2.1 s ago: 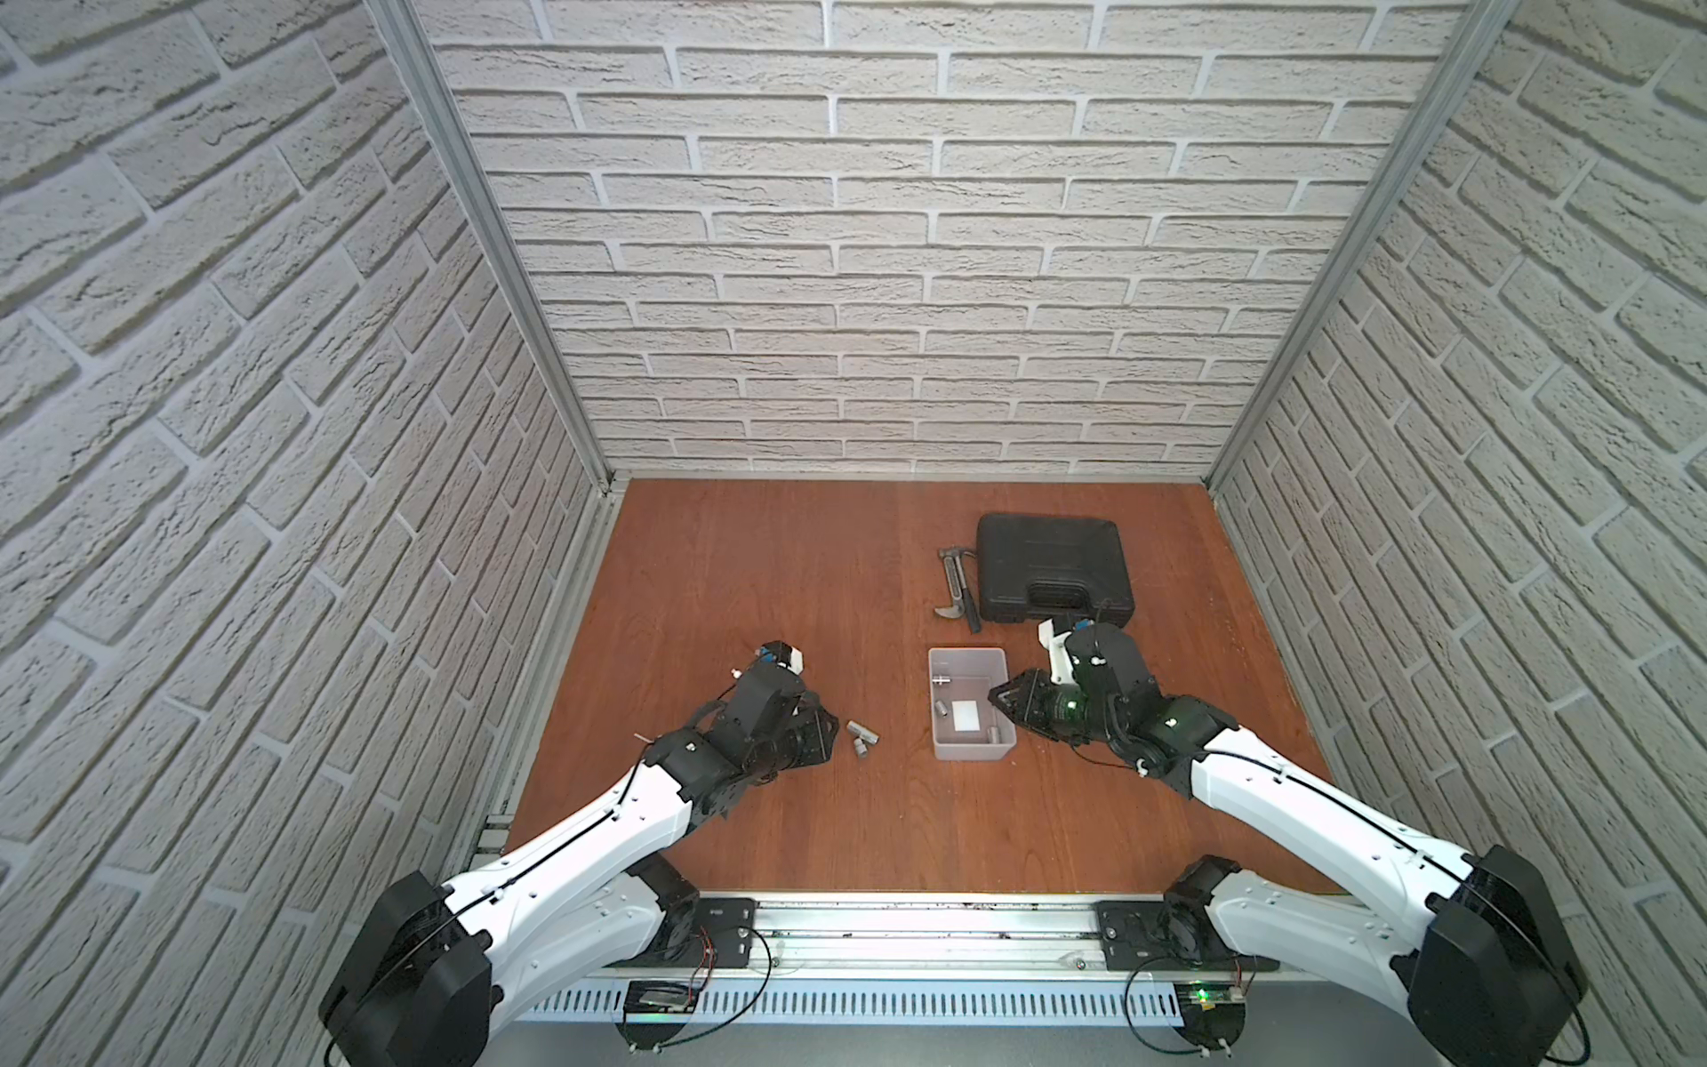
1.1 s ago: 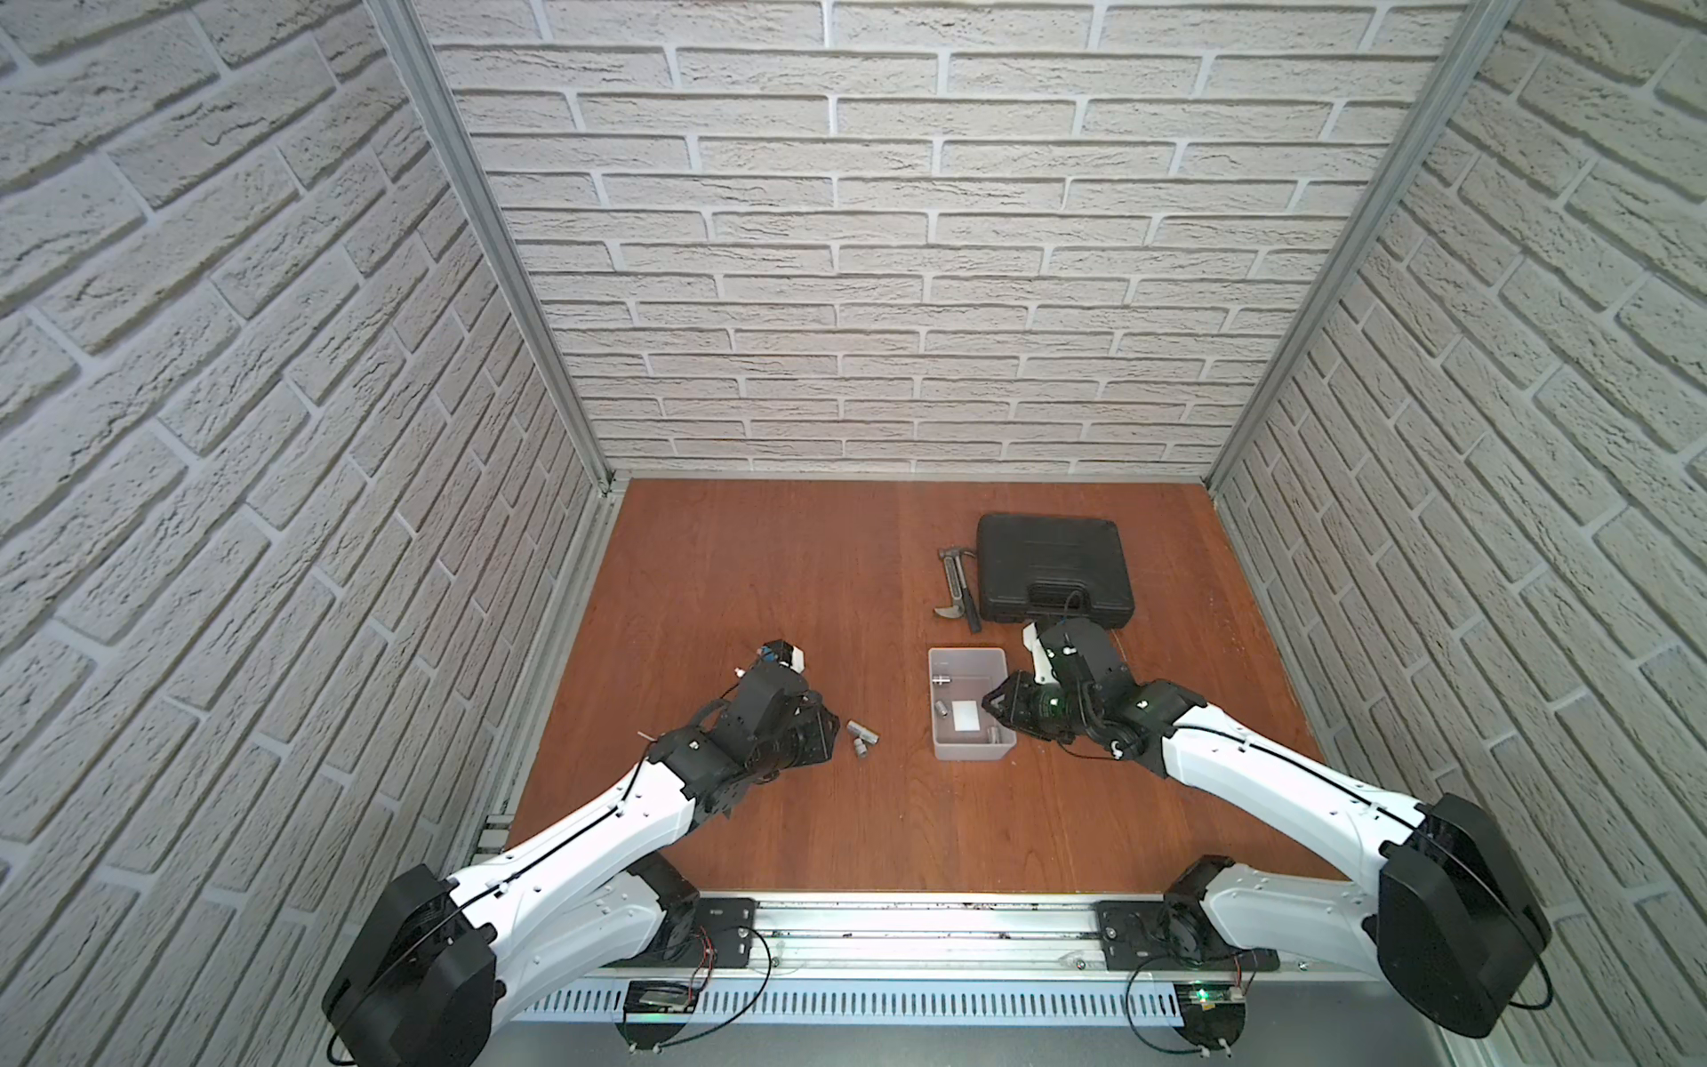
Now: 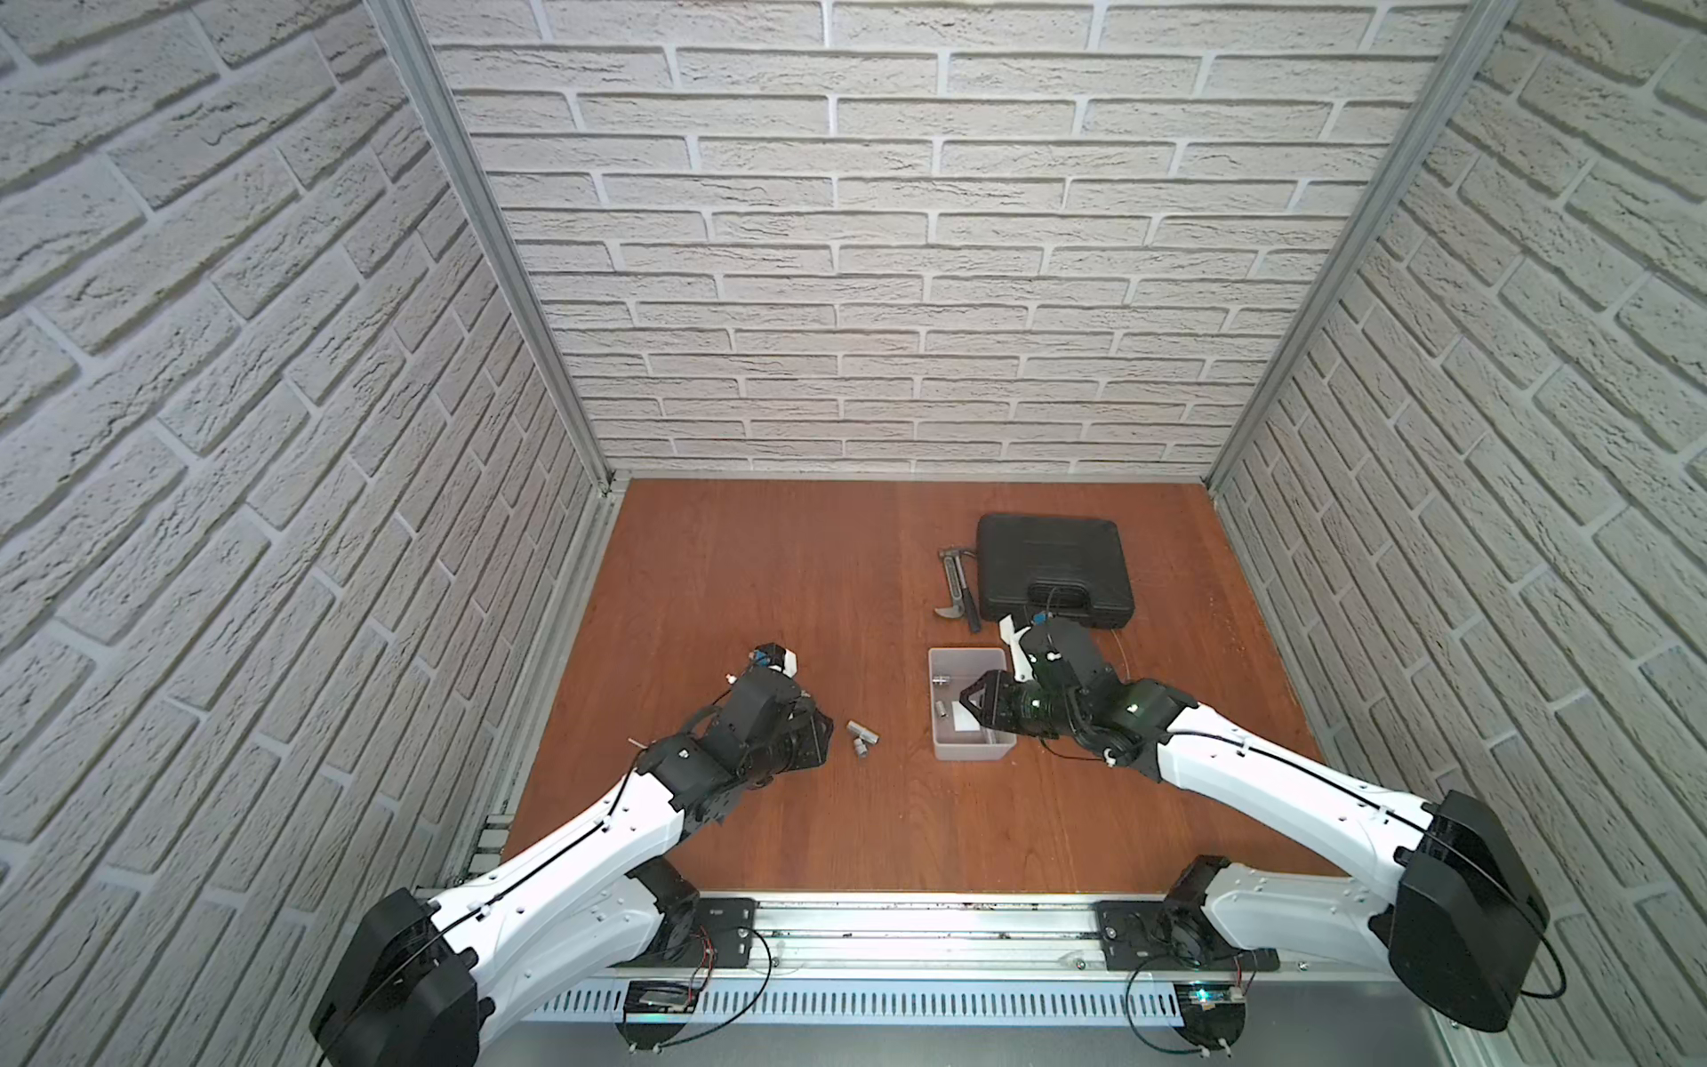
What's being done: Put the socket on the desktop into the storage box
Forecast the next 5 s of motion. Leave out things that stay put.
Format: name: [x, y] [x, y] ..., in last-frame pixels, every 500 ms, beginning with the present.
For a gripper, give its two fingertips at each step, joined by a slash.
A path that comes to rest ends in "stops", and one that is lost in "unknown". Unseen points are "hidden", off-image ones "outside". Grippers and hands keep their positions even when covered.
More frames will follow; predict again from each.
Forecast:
robot's left gripper: [813, 730]/[832, 726] [816, 740]/[835, 737] [824, 745]/[844, 744] [810, 743]/[831, 742] [832, 744]/[855, 744] [842, 747]/[864, 748] [852, 744]/[873, 746] [845, 752]/[864, 755] stops

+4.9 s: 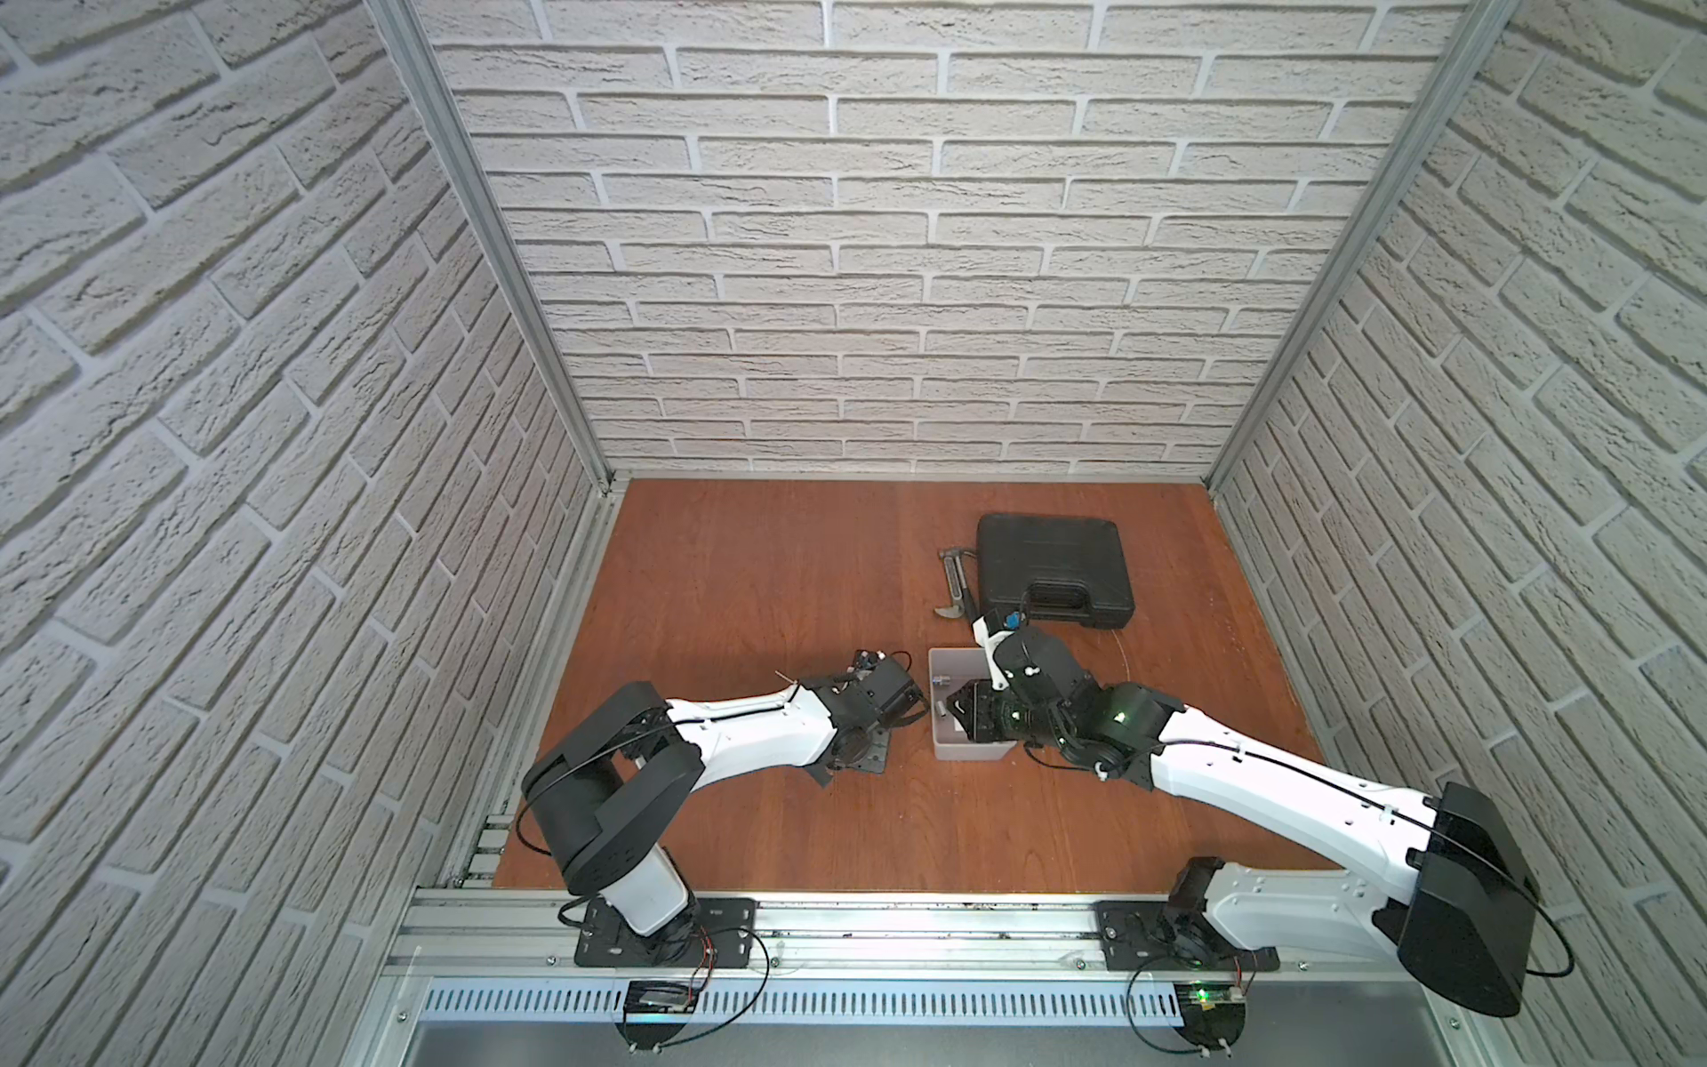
robot's left gripper: [848, 744]/[859, 746] [863, 728]/[874, 730] [902, 706]/[912, 708] [928, 682]/[937, 683] [956, 670]/[965, 670] [967, 680]/[976, 679] [976, 688]/[986, 687] [975, 688]/[989, 688] [954, 676]/[979, 677] [788, 688]/[818, 684] [780, 711]/[810, 705]
robot's right gripper: [947, 704]/[959, 704] [961, 697]/[973, 697] [1022, 703]/[1034, 706] [1037, 707]/[1048, 711] [1042, 706]/[1053, 710] [1040, 710]/[1052, 714] [1040, 710]/[1052, 714] [1039, 710]/[1051, 715] [1031, 711]/[1045, 716] [968, 708]/[986, 708] [963, 705]/[983, 704]

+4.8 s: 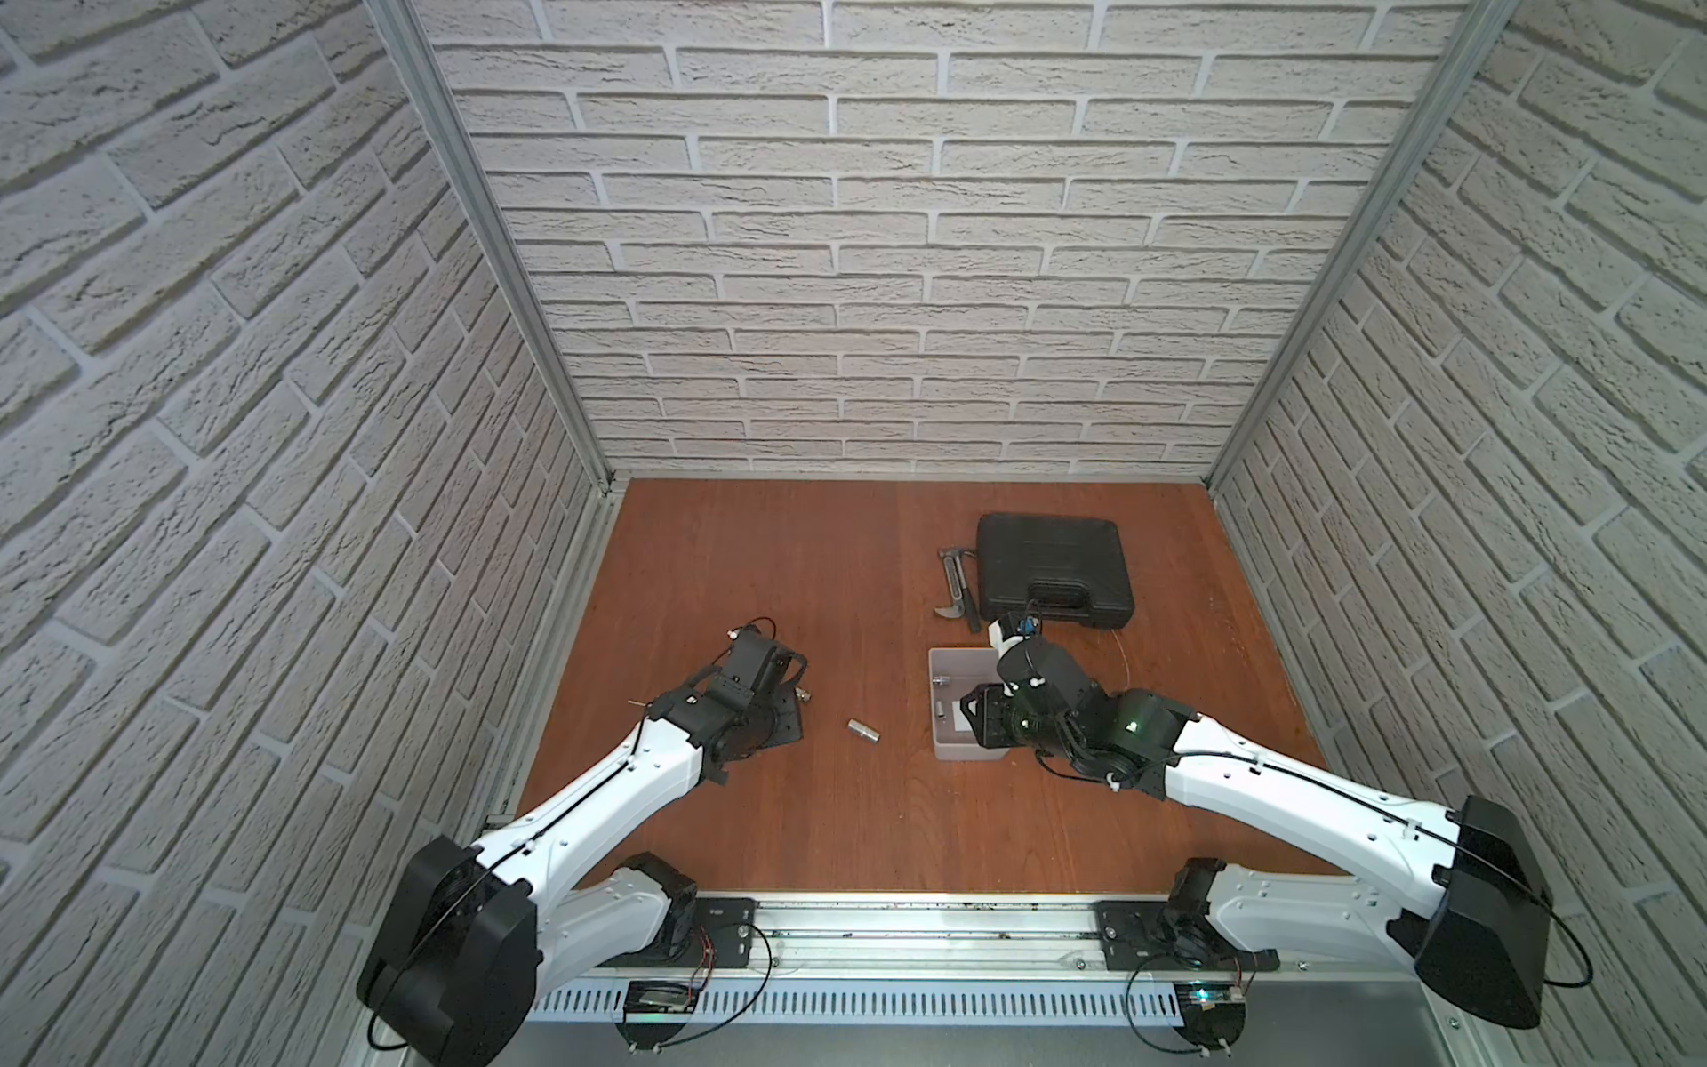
robot's left gripper: [767, 722]/[797, 715] [791, 688]/[821, 683] [790, 692]/[819, 689] [791, 697]/[817, 694] [802, 694]/[823, 691] [814, 695]/[829, 693] [819, 696]/[834, 694] [824, 699]/[835, 697] [825, 696]/[837, 695] [840, 666]/[852, 665] [869, 669]/[880, 668]

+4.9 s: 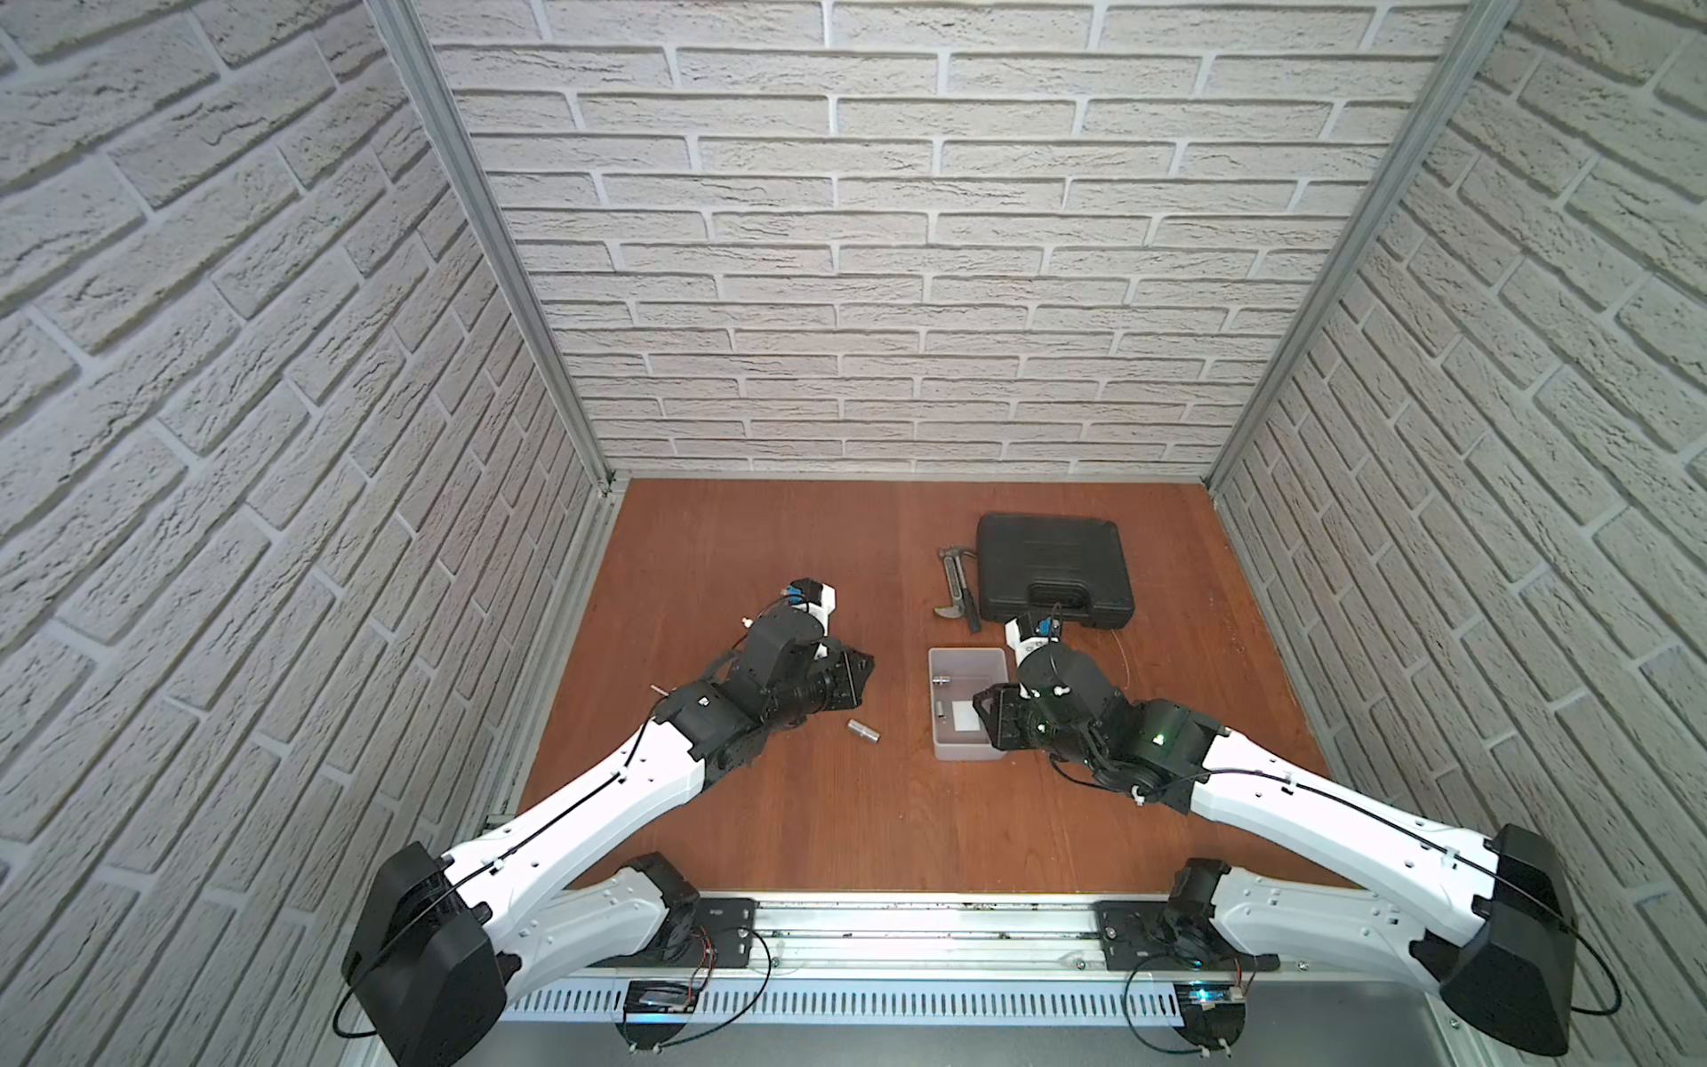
robot's left gripper: [863, 665]/[874, 664] [889, 676]/[900, 675] [918, 683]/[929, 683] [945, 689]/[956, 689] [956, 696]/[967, 697] [960, 696]/[970, 697] [964, 695]/[975, 696] [964, 690]/[982, 691] [947, 680]/[974, 684] [831, 641]/[863, 641] [777, 682]/[809, 678]
robot's right gripper: [974, 702]/[992, 701] [978, 702]/[996, 702] [984, 701]/[1002, 701] [1003, 694]/[1021, 696] [1009, 701]/[1027, 703] [1011, 702]/[1028, 705] [1011, 703]/[1029, 705] [1011, 704]/[1029, 706] [1002, 711]/[1020, 713] [952, 710]/[971, 709] [901, 716]/[922, 710]

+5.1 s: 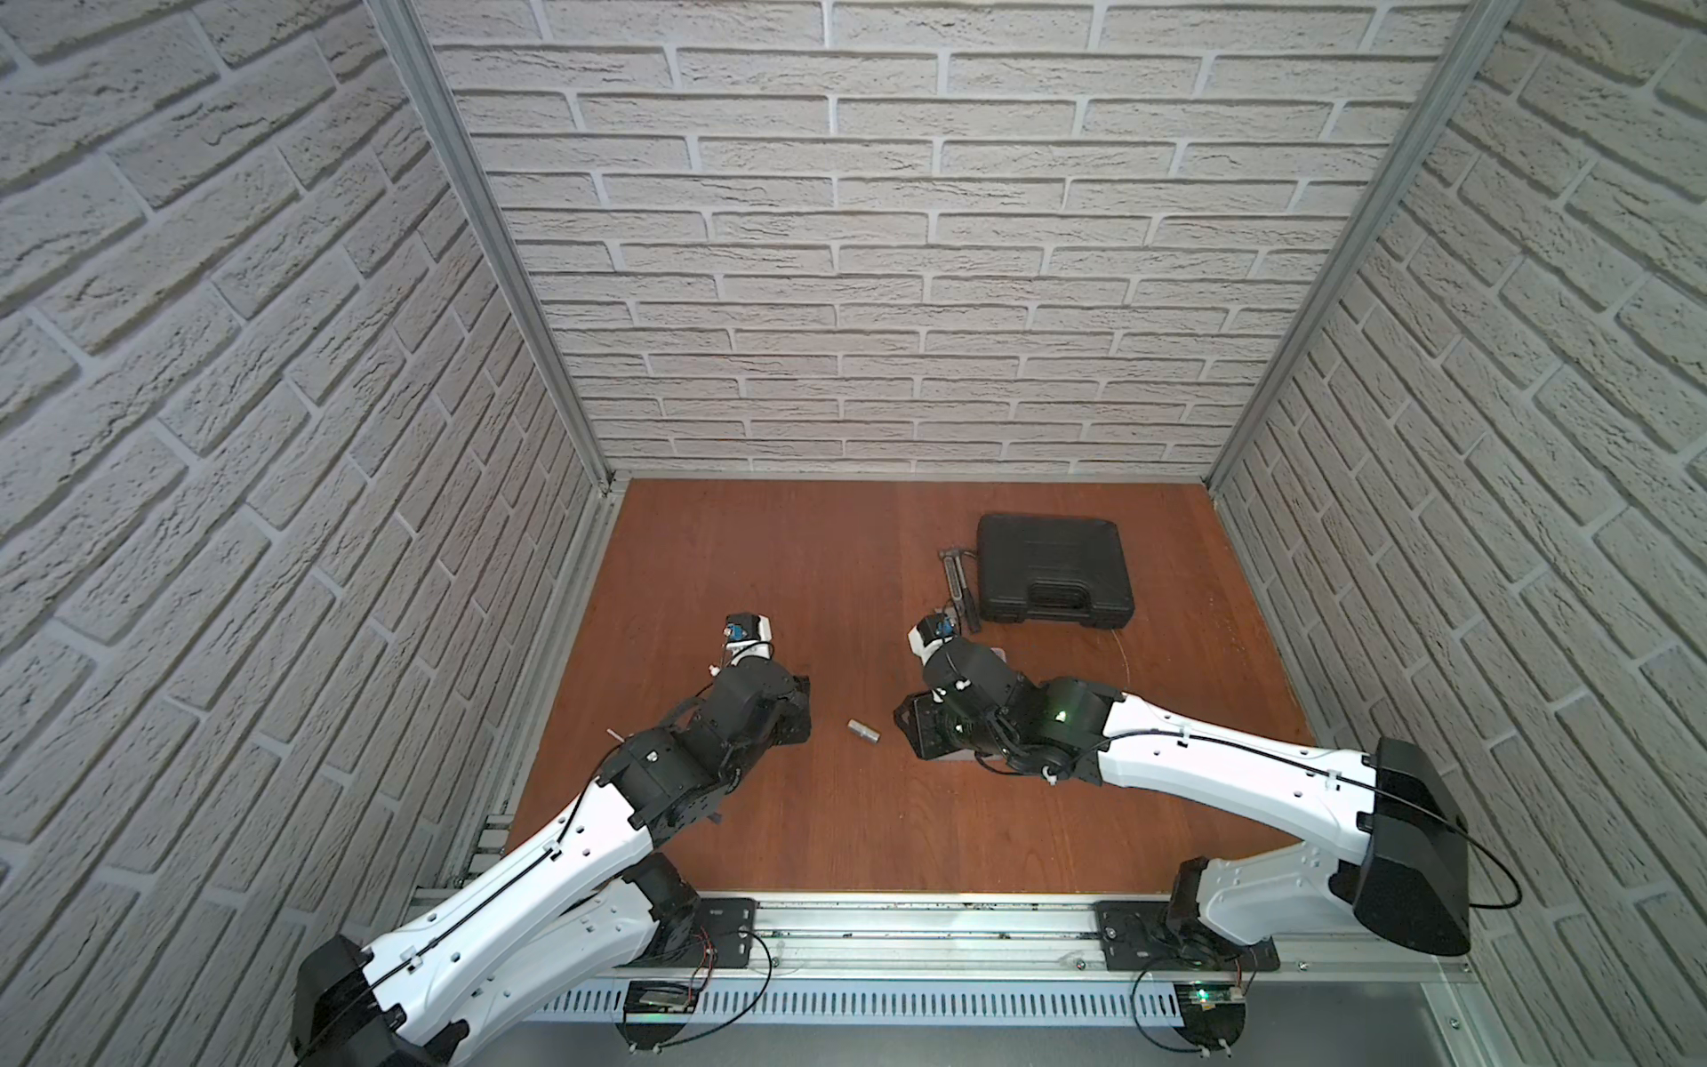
robot's right gripper: [895, 717]/[916, 711] [862, 729]/[889, 721] [853, 734]/[876, 727] [851, 725]/[873, 719] [855, 735]/[874, 729] [851, 729]/[869, 724] [866, 734]/[877, 729] [866, 736]/[881, 729] [865, 737]/[879, 731] [865, 740]/[876, 735] [847, 727]/[858, 724]

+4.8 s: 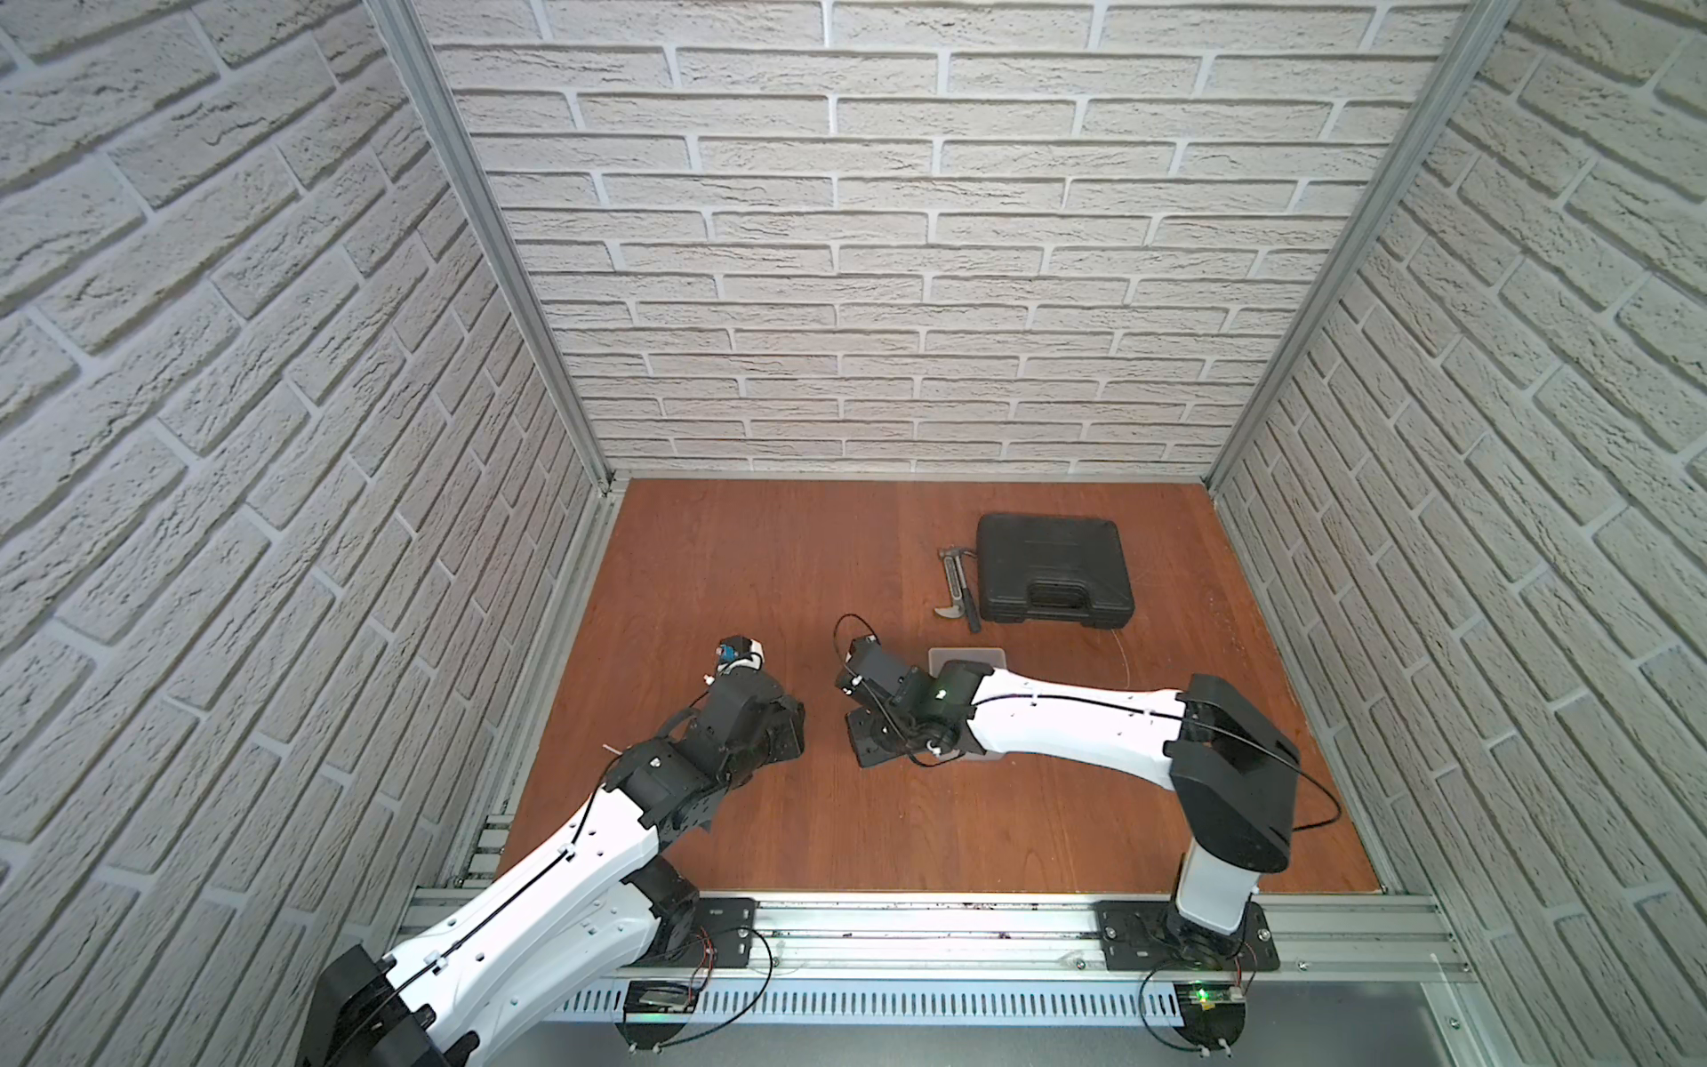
robot's right gripper: [858, 740]/[870, 736] [881, 708]/[892, 707] [966, 683]/[975, 686] [982, 689]/[991, 693] [980, 694]/[990, 699] [980, 695]/[990, 699] [967, 695]/[977, 698] [962, 699]/[974, 702] [947, 694]/[968, 697] stops

